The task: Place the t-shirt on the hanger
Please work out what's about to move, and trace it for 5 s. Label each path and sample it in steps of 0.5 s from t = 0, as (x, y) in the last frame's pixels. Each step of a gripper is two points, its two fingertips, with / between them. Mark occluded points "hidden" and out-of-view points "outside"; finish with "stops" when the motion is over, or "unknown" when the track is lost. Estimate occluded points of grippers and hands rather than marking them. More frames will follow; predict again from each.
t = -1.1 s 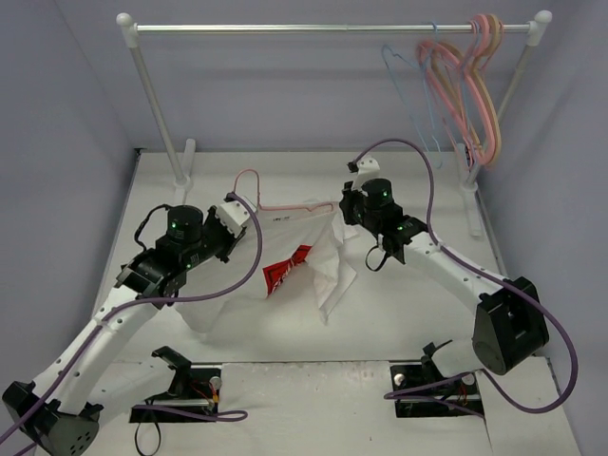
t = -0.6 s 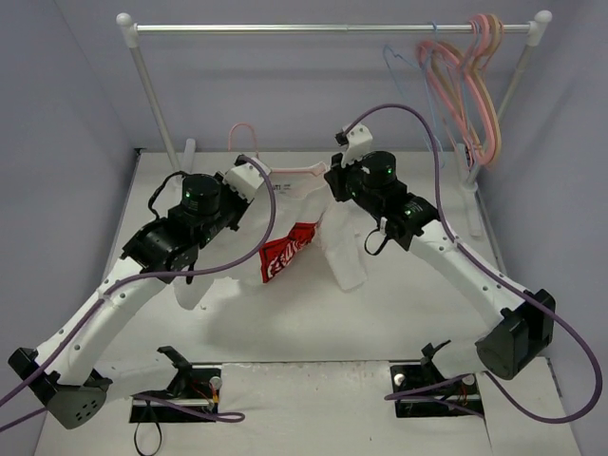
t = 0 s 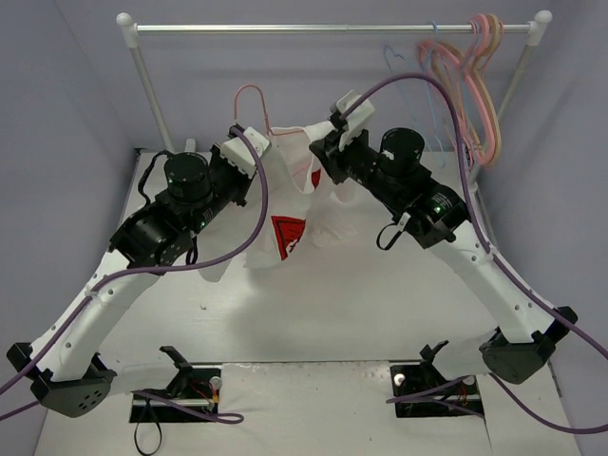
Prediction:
white t-shirt with red print: (273, 198) (274, 240) (276, 256) (277, 258) (277, 259) (278, 259) (288, 253) (303, 243) (312, 216) (329, 135) (332, 155)
pink wire hanger: (266, 148) (275, 196) (281, 216) (284, 221) (286, 222) (289, 222) (290, 216) (293, 201) (303, 155) (313, 49) (318, 84)
robot's left gripper: (254, 162)/(256, 163) (262, 208)/(262, 209) (266, 225)/(267, 226) (266, 230)/(266, 231) (268, 233)/(268, 234) (271, 232)/(272, 233) (266, 226)/(267, 229) (234, 213)/(244, 221) (196, 199)/(209, 203) (162, 176)/(176, 178) (167, 187)/(181, 189)
robot's right gripper: (310, 146)/(310, 146) (315, 206)/(315, 206) (310, 218)/(319, 207) (342, 194)/(353, 174) (338, 219)/(341, 200) (336, 220)/(337, 213) (340, 219)/(340, 214) (348, 206)/(349, 204) (352, 190)/(352, 188) (377, 83)/(379, 81) (372, 120)/(373, 118)

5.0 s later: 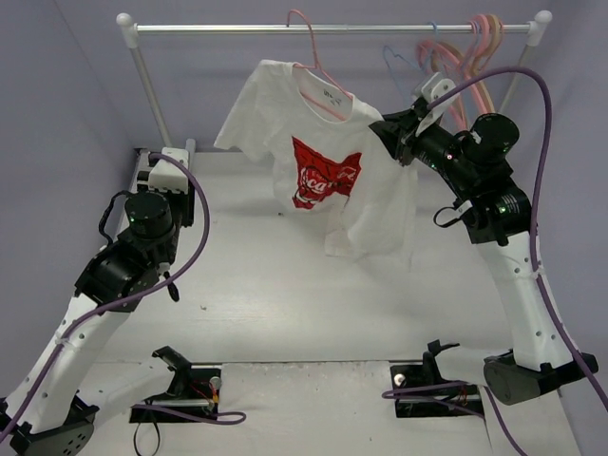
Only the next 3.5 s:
white t-shirt with red print: (332, 155) (345, 168) (349, 162) (346, 167) stops
pink wire hanger: (317, 84) (346, 88) (354, 74) (351, 91) stops
robot's left gripper: (167, 187)/(181, 189) (181, 201)/(195, 202) (188, 209)/(201, 210) (179, 214)/(205, 217) (169, 235)/(203, 238) (172, 271)/(204, 274) (163, 272)/(196, 272) (163, 272)/(195, 272)
robot's right gripper: (372, 120)/(373, 119) (383, 120)/(384, 119) (381, 104)/(383, 104) (381, 123)/(410, 115) (409, 194)/(450, 188) (426, 237)/(467, 233) (435, 256)/(476, 252) (437, 256)/(477, 254)

